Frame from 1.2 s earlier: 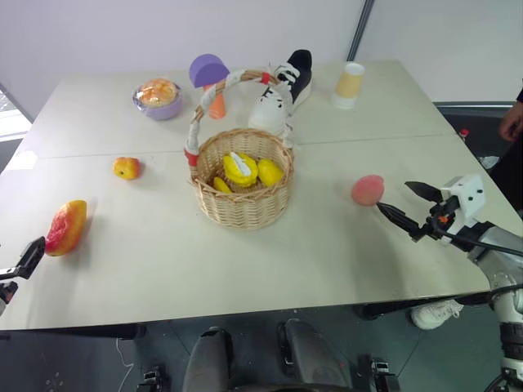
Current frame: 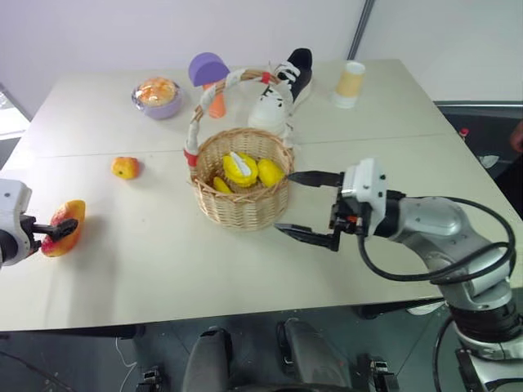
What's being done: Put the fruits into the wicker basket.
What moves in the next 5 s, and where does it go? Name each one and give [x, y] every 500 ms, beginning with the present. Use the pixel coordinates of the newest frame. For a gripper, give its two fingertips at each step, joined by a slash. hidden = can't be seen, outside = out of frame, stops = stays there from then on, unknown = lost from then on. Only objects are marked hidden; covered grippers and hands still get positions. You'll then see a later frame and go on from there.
red-yellow mango: [66, 228] [64, 227] [139, 193] [214, 181] [256, 181] [254, 186] [254, 186] [254, 186] [254, 186] [250, 185] [247, 185]
small red-yellow apple: [127, 168] [127, 168] [127, 168] [127, 168] [127, 168] [129, 167] [133, 165] [142, 166] [198, 161] [258, 165] [270, 173]
left gripper: [65, 225]/[78, 222] [64, 226]/[76, 226] [132, 186]/[150, 200] [203, 157]/[225, 181] [193, 149]/[219, 169] [120, 157]/[149, 162] [127, 156]/[149, 160] [136, 157]/[155, 166] [188, 150]/[211, 167] [249, 146]/[271, 175] [266, 161]/[287, 198]
right gripper: [274, 225]/[286, 176] [261, 230]/[272, 180] [270, 221]/[282, 174] [272, 211]/[288, 167] [273, 205]/[291, 162] [269, 206]/[285, 161] [259, 209]/[275, 161] [262, 210]/[279, 163] [274, 205]/[291, 161] [327, 197]/[350, 163] [357, 191]/[386, 172]

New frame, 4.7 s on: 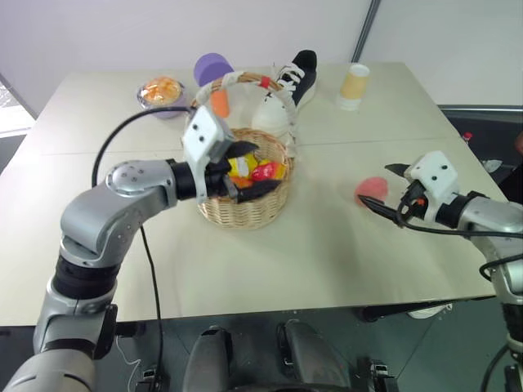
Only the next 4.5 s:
red-yellow mango: [247, 185] [247, 185] [246, 185] [245, 185] [245, 185] [242, 186] [246, 183] [355, 150] hidden hidden
small red-yellow apple: [268, 172] [272, 173] [271, 174] [270, 174] [269, 174] [267, 174] [274, 171] [384, 148] [422, 153] [407, 150]
pink peach: [371, 192] [375, 194] [312, 172] [248, 150] [256, 150] [257, 150] [263, 148] [388, 129] [427, 136] [412, 132]
wicker basket: [243, 170] [244, 170] [243, 170] [241, 170] [240, 170] [238, 170] [245, 167] [364, 138] [402, 140] [391, 136]
left gripper: [259, 147]/[282, 181] [271, 171]/[291, 209] [226, 165]/[249, 197] [180, 160]/[206, 185] [176, 157]/[204, 181] [195, 159]/[221, 184] [200, 163]/[227, 187] [214, 156]/[238, 181] [217, 154]/[239, 177] [155, 171]/[183, 183]
right gripper: [357, 195]/[384, 167] [356, 189]/[387, 176] [294, 173]/[321, 155] [231, 157]/[256, 134] [231, 177]/[253, 136] [262, 150]/[289, 128] [285, 132]/[299, 126] [411, 124]/[422, 117] [450, 127]/[456, 122] [363, 190]/[391, 170]

